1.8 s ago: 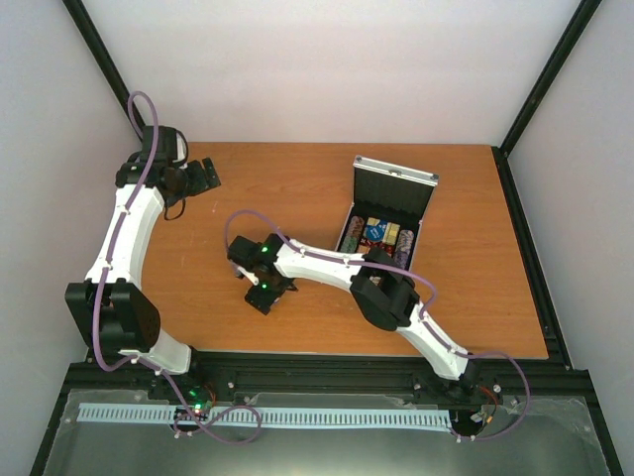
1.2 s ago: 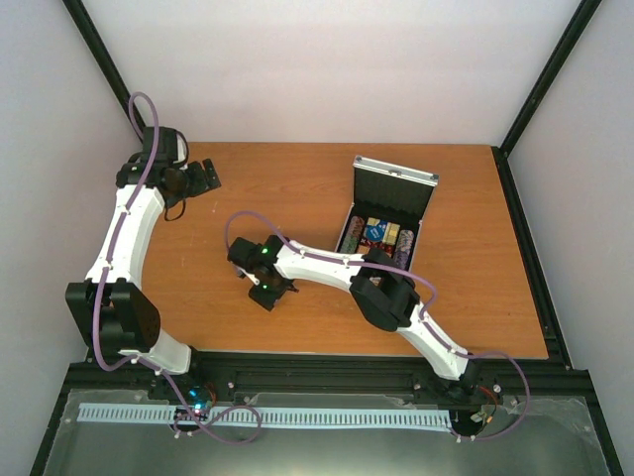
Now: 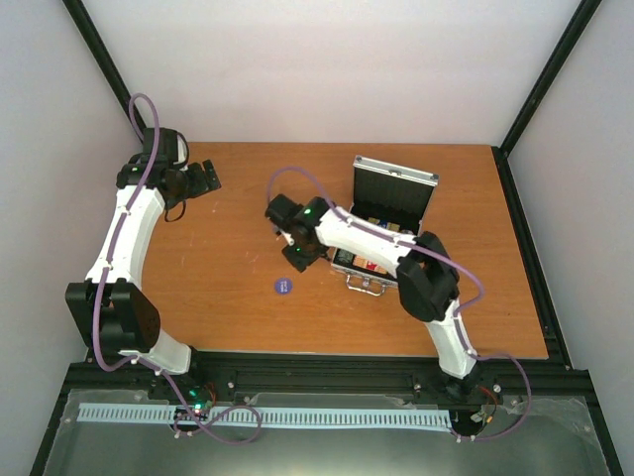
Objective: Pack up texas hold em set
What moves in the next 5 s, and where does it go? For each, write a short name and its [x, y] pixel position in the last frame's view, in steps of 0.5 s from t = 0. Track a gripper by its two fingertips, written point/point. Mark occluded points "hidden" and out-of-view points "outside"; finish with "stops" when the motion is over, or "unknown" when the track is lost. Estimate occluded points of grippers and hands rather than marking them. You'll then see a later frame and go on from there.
purple blind button: [283, 286] [283, 286] [283, 286] [283, 286] [283, 286] [283, 286] [283, 286] [284, 285] [292, 278] [301, 269] hidden
robot's right gripper: [299, 265]/[312, 254] [351, 255]/[365, 247] [364, 256]/[383, 246] [349, 252]/[374, 239] [277, 283]/[300, 264] [273, 292]/[294, 273] [270, 298]/[289, 279] [275, 294]/[289, 280] [278, 291]/[289, 280] [293, 272]/[305, 261] [336, 246]/[350, 236]

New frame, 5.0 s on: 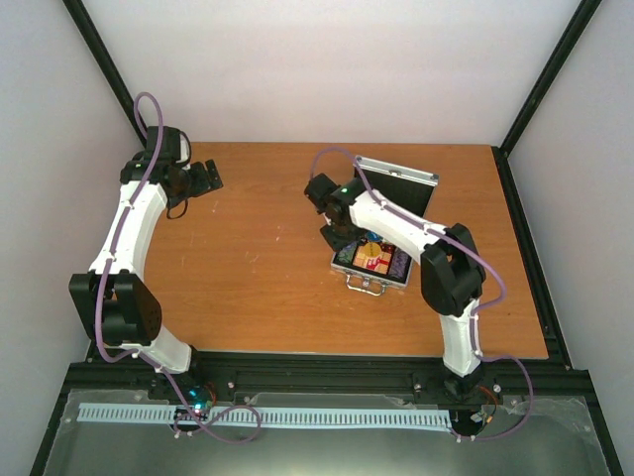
aluminium poker case: [384, 226] [384, 226] [384, 226] [384, 226] [384, 226] [383, 227] [377, 244] [376, 245] [376, 243] stops
robot's left gripper: [185, 194]/[219, 179] [188, 196]/[221, 182] [190, 193]/[223, 179] [201, 189]/[234, 176] [210, 190]/[243, 179] [210, 191]/[243, 180] [215, 189]/[248, 178] [287, 199]/[317, 195] [303, 214]/[333, 211] [310, 228]/[340, 227] [309, 229]/[339, 229]
robot's right gripper: [339, 245]/[353, 235] [368, 249]/[385, 239] [360, 244]/[391, 227] [351, 213]/[386, 196] [369, 170]/[407, 158] [371, 169]/[407, 164] [354, 246]/[388, 244] [347, 287]/[380, 289] [344, 289]/[376, 292] [343, 289]/[375, 291] [342, 284]/[374, 284]

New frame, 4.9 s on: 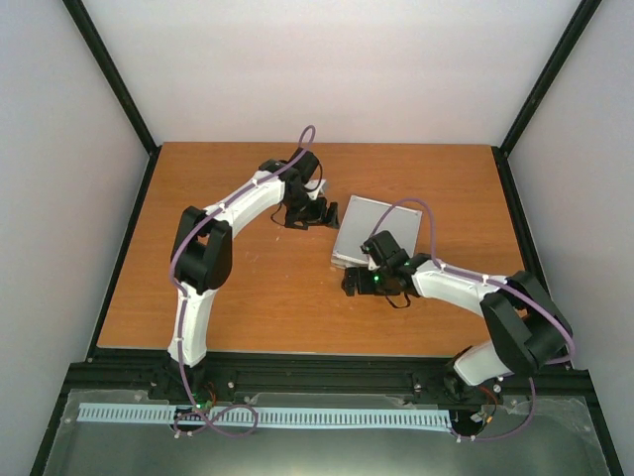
aluminium poker case: [376, 239] [374, 235] [372, 234] [370, 232] stops
robot's left gripper: [309, 229]/[339, 228] [312, 228]/[342, 228] [319, 236]/[349, 239] [317, 237]/[346, 239] [318, 239]/[347, 242] stops
robot's right gripper: [343, 285]/[375, 286] [339, 279]/[370, 280] [339, 277]/[369, 280] [336, 264]/[363, 272] [338, 264]/[363, 274] [341, 262]/[363, 274] [347, 266]/[373, 277] [347, 267]/[373, 278] [343, 263]/[368, 273] [343, 261]/[366, 272] [348, 256]/[367, 273]

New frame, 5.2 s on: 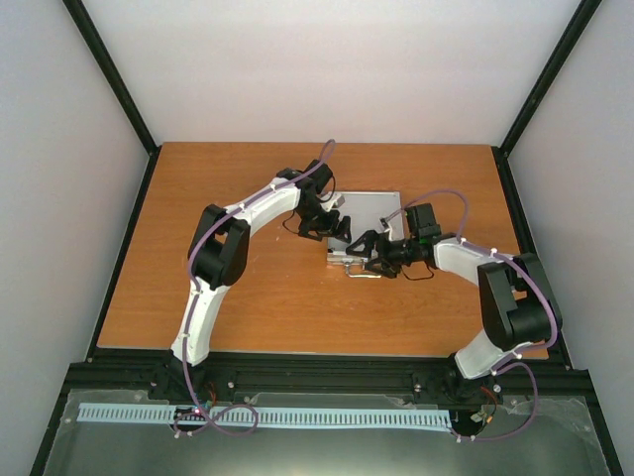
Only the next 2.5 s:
robot's right gripper: [347, 251]/[365, 267] [353, 259]/[366, 269] [365, 267]/[366, 267] [364, 267]/[365, 267] [367, 269]/[367, 270] [367, 260]/[372, 261]

